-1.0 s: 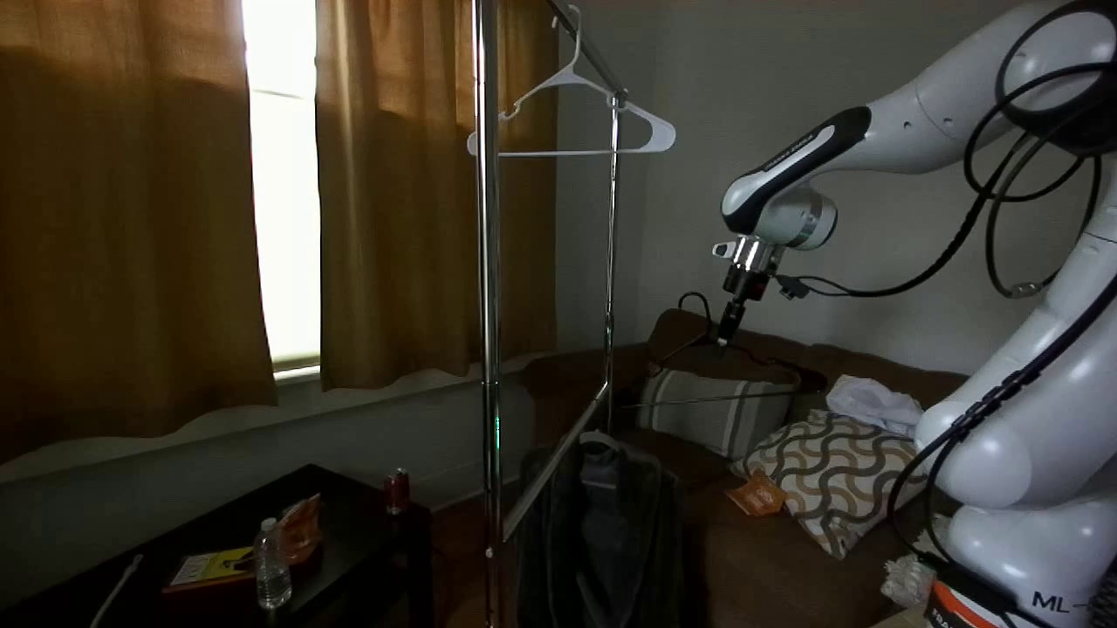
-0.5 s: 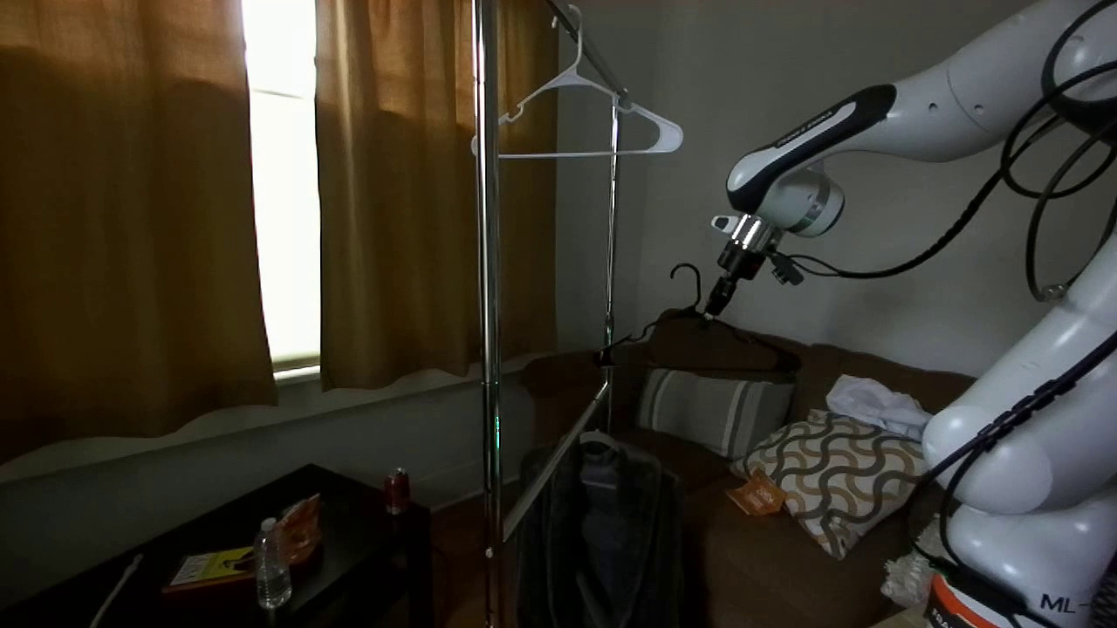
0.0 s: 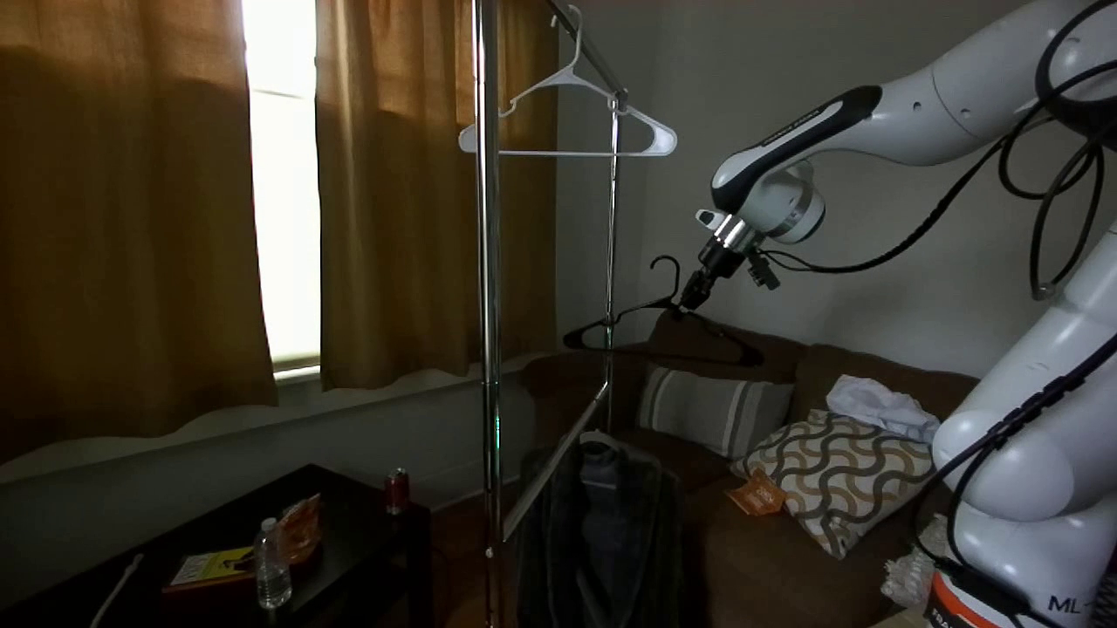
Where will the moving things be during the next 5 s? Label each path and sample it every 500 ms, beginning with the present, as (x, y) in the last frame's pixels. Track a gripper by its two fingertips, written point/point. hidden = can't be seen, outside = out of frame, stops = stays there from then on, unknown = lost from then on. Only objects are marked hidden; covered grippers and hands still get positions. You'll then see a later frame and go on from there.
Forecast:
black hanger: (665, 324) (666, 306) (660, 278) (639, 236) (609, 188) (589, 159) (577, 149) (574, 140) (574, 124) (569, 119) (560, 108)
gripper: (675, 320)/(675, 321) (675, 305)/(675, 307) (676, 272)/(676, 273) (652, 223)/(652, 224) (625, 181)/(625, 182) (605, 150)/(604, 151) (593, 145)/(591, 146) (588, 136)/(587, 136) (590, 120)/(589, 121) (584, 117)/(582, 117) (575, 106)/(573, 106)

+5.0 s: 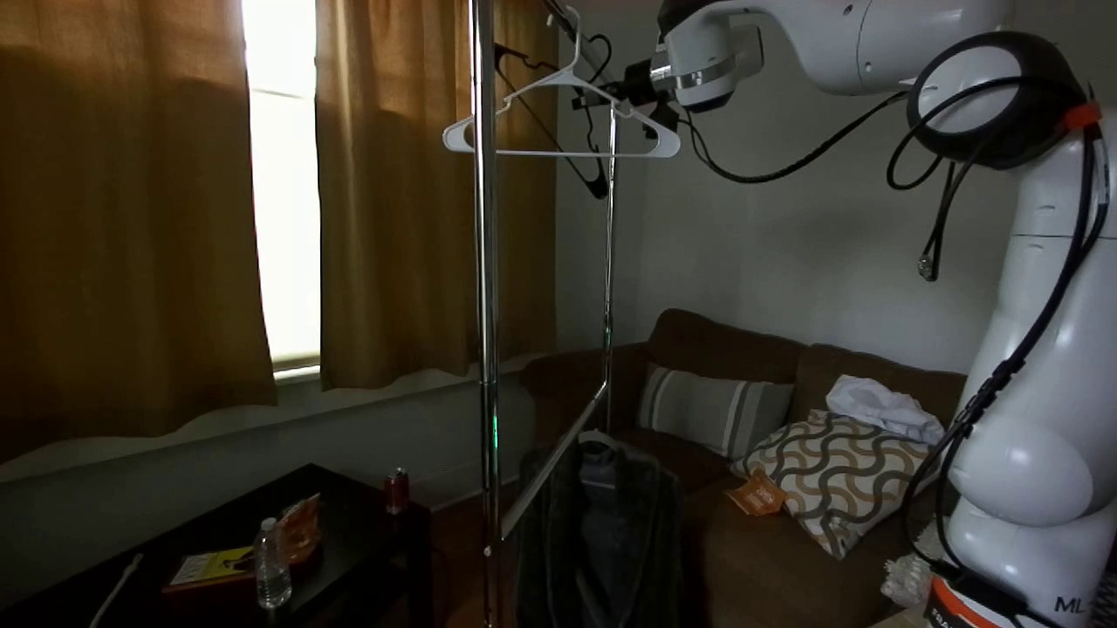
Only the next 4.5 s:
black hanger: (560, 108) (547, 111) (534, 114) (541, 117) (556, 119) (571, 122) stops
gripper: (575, 106)/(573, 106) (561, 107)/(560, 107) (548, 109)/(546, 109) (544, 105)/(541, 105) (563, 107)/(550, 108) (588, 102)/(572, 103) (618, 101)/(606, 101) (663, 99)/(654, 101) (699, 92)/(692, 96) (722, 79)/(715, 80)

